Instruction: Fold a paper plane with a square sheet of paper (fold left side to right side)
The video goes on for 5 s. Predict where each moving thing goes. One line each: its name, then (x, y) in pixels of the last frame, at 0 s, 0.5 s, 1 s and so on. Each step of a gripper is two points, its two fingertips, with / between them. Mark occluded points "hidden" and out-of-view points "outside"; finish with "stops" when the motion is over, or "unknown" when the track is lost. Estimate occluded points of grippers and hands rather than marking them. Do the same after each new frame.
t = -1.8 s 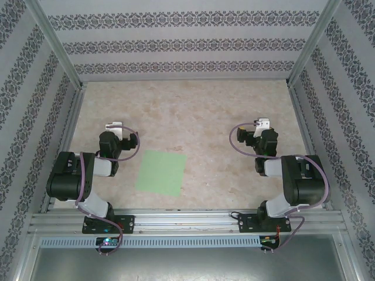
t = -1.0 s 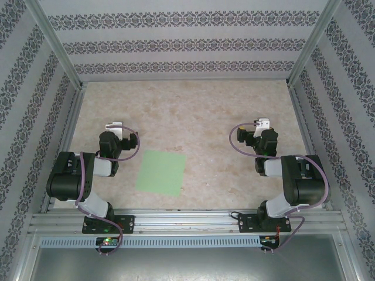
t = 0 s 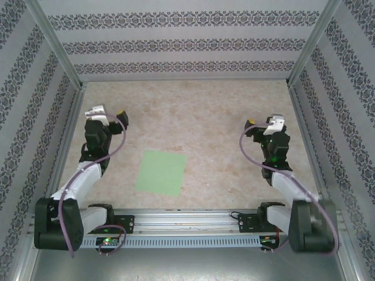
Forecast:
light green paper sheet: (161, 173) (161, 173) (161, 173) (166, 171) (182, 162) (187, 157) (187, 156) (189, 157) (189, 156) (188, 156) (192, 147)
robot's left gripper: (100, 116)/(121, 112) (131, 143)/(142, 138) (156, 171)/(162, 169) (162, 176)/(166, 175) (181, 165)/(183, 165) (184, 158)/(187, 157) (174, 164)/(177, 163) (176, 165)/(178, 165) (178, 165)/(180, 164) (170, 158)/(178, 155) (156, 134)/(167, 130)
robot's right gripper: (252, 120)/(273, 122) (245, 129)/(260, 135) (216, 154)/(231, 159) (215, 151)/(232, 155) (221, 148)/(239, 153) (214, 144)/(232, 146) (192, 143)/(208, 142) (191, 147)/(207, 145) (188, 153)/(200, 150) (192, 153)/(196, 153) (195, 141)/(197, 141)

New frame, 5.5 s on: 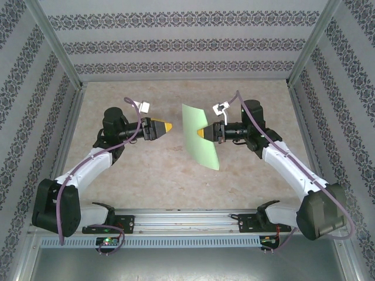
light green paper sheet: (198, 136) (186, 133) (186, 135) (184, 150) (180, 157) (181, 156) (184, 156) (187, 155) stops
robot's left gripper: (166, 123)/(171, 126) (178, 124)/(177, 127) (177, 128)/(177, 128) (170, 154)/(170, 154) (168, 156)/(168, 156) (168, 156)/(172, 154) (176, 151)/(184, 149) (180, 154)/(186, 152) (182, 153)/(183, 152) stops
robot's right gripper: (198, 133)/(198, 132) (191, 130)/(191, 129) (201, 123)/(208, 120) (205, 140)/(211, 141) (196, 156)/(197, 156) (196, 156)/(198, 157) (195, 156)/(197, 156) (194, 155)/(195, 155) (195, 152)/(198, 153) (190, 147)/(197, 150) (186, 152)/(191, 155)

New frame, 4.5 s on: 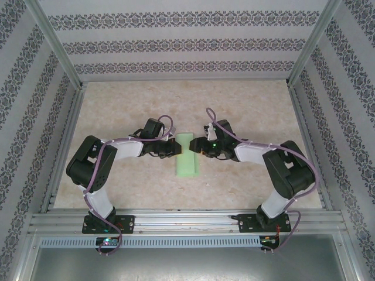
robot's left gripper: (182, 153)/(183, 152) (182, 153)/(183, 152) (176, 150)/(183, 148) (173, 154)/(182, 152) (177, 155)/(184, 154) stops
robot's right gripper: (189, 148)/(196, 151) (186, 152)/(190, 155) (189, 153)/(189, 153) (191, 154)/(191, 154) (191, 154)/(192, 154) (191, 151)/(195, 153) (211, 146)/(217, 149) (214, 148)/(221, 151) (214, 148)/(221, 151) (214, 149)/(220, 152) (197, 155)/(198, 155)

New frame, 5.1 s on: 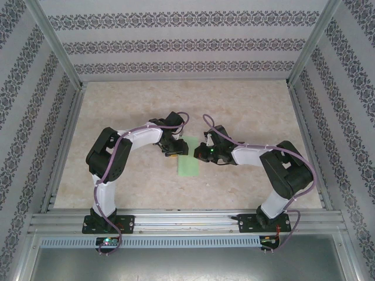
robot's left gripper: (177, 156)/(185, 156) (177, 156)/(186, 156) (172, 152)/(184, 153) (186, 155)/(187, 155) (183, 161)/(183, 160) (177, 160)/(177, 160) (170, 157)/(170, 157) (182, 160)/(182, 160) stops
robot's right gripper: (195, 155)/(195, 155) (193, 157)/(193, 157) (193, 157)/(193, 157) (192, 157)/(192, 157) (192, 157)/(192, 157) (192, 157)/(193, 157) (193, 157)/(193, 157) (193, 157)/(193, 157) (193, 157)/(194, 157) (185, 150)/(186, 150) (183, 150)/(184, 150)

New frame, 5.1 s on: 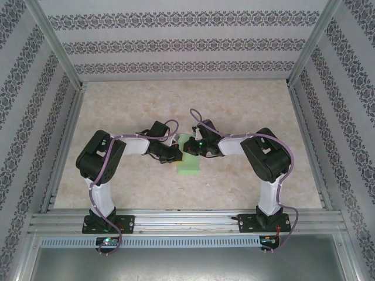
robot's left gripper: (182, 161)/(182, 161) (180, 166)/(180, 166) (176, 173)/(176, 173) (181, 166)/(181, 166) (181, 172)/(181, 172) (177, 179)/(177, 179) (181, 159)/(181, 159) (181, 161)/(181, 161) (181, 161)/(181, 161) (181, 161)/(181, 161) (184, 155)/(184, 155)
robot's right gripper: (184, 150)/(184, 150) (184, 150)/(184, 151) (184, 151)/(184, 151) (185, 150)/(185, 150) (185, 150)/(185, 150) (185, 150)/(185, 150) (185, 150)/(185, 151) (185, 150)/(185, 150) (189, 151)/(190, 151) (186, 164)/(187, 165) (187, 165)/(187, 165)

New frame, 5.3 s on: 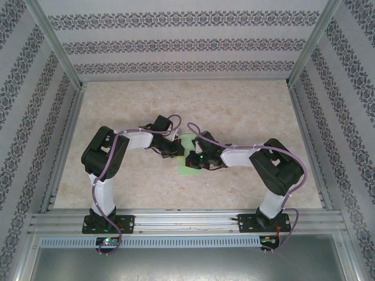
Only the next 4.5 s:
robot's left gripper: (184, 156)/(184, 156) (183, 154)/(183, 154) (183, 146)/(183, 146) (180, 140)/(180, 140) (177, 132)/(177, 132) (169, 132)/(169, 132) (175, 149)/(175, 149) stops
robot's right gripper: (187, 164)/(187, 165) (188, 163)/(188, 163) (188, 162)/(188, 162) (188, 161)/(188, 161) (187, 161)/(187, 161) (185, 165)/(185, 165) (184, 165)/(184, 165) (183, 165)/(184, 165) (189, 155)/(194, 157) (193, 168)/(200, 170)

